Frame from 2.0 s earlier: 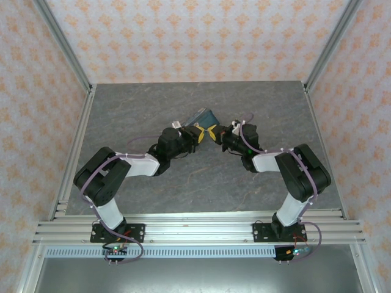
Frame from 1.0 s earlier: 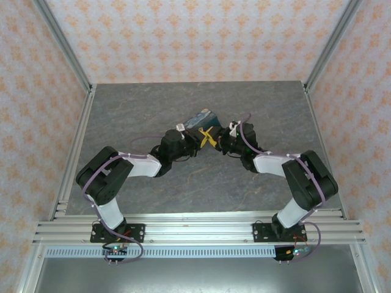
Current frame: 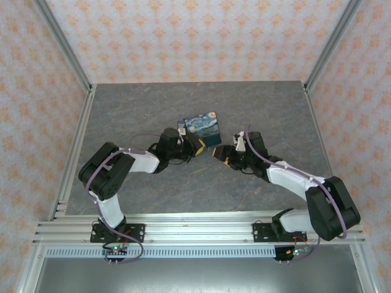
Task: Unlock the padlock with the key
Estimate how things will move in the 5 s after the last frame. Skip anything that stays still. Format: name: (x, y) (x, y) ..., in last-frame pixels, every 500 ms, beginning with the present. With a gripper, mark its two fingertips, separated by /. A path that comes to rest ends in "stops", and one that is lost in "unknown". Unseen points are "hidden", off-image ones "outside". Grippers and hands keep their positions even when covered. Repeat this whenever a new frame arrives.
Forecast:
small blue padlock: (206, 147) hidden hidden hidden hidden hidden hidden (204, 154) (203, 156) (203, 152) (203, 150)
small silver keys on ring: (208, 149) hidden hidden hidden hidden hidden hidden (204, 161) (203, 162) (202, 160) (202, 159)
robot's left gripper: (204, 146)/(204, 146) (207, 147)/(207, 146) (208, 147)/(209, 146) (209, 146)/(209, 145) (209, 146)/(209, 146) (208, 146)/(208, 145) (207, 148)/(208, 147) (201, 156)/(202, 156) (195, 160)/(202, 156) (186, 154)/(199, 147) (181, 148)/(197, 140)
robot's right gripper: (214, 154)/(221, 159) (212, 151)/(220, 150) (212, 154)/(220, 151) (212, 153)/(219, 150) (211, 150)/(214, 148) (211, 149)/(212, 149) (210, 147)/(220, 146) (211, 149)/(220, 152) (203, 153)/(212, 157) (203, 143)/(212, 148) (207, 141)/(215, 146)

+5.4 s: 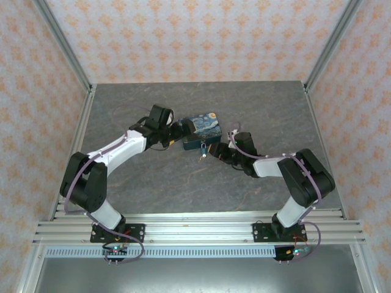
robot's right gripper: (209, 149)/(215, 152) (206, 151)/(212, 153) (203, 151)/(208, 152) (203, 150)/(207, 151) (204, 150)/(205, 150) (205, 151)/(206, 151) (207, 152)/(207, 152) (207, 152)/(210, 153) stops

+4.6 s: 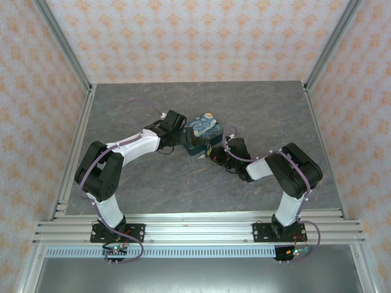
small blue padlock: (209, 150) (211, 147) (212, 146) (213, 144) (213, 141) (215, 138) (217, 137) (221, 140) (228, 149) (235, 160) (238, 164)
small silver keys on ring: (202, 157) (206, 154) (207, 152) (208, 150) (207, 148) (210, 144) (213, 141) (217, 143) (222, 151) (230, 163) (235, 167)
robot's left gripper: (169, 140)/(189, 136) (170, 140)/(191, 137) (171, 140)/(191, 137) (171, 140)/(191, 136) (171, 140)/(191, 136) (172, 140)/(191, 136) (172, 140)/(191, 137) (172, 140)/(192, 137) (171, 143)/(191, 140) (166, 137)/(187, 133) (145, 133)/(168, 129)
robot's right gripper: (210, 153)/(210, 153) (211, 150)/(211, 150) (213, 149)/(213, 149) (213, 146)/(213, 146) (213, 142)/(213, 143) (213, 140)/(213, 140) (215, 137)/(215, 137) (221, 136)/(221, 136) (228, 149)/(228, 149) (234, 159)/(239, 166) (244, 146)/(258, 160)

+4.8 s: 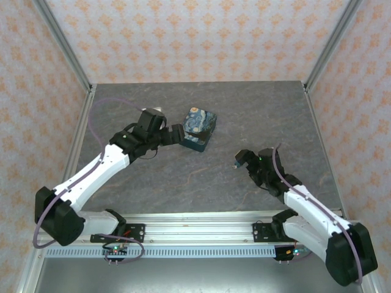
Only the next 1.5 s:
robot's left gripper: (158, 135)/(180, 131) (114, 132)/(139, 125) (100, 140)/(123, 131) (108, 142)/(130, 136)
robot's right gripper: (239, 156)/(251, 170) (255, 123)/(274, 136) (275, 127)/(296, 137) (267, 137)/(288, 143)

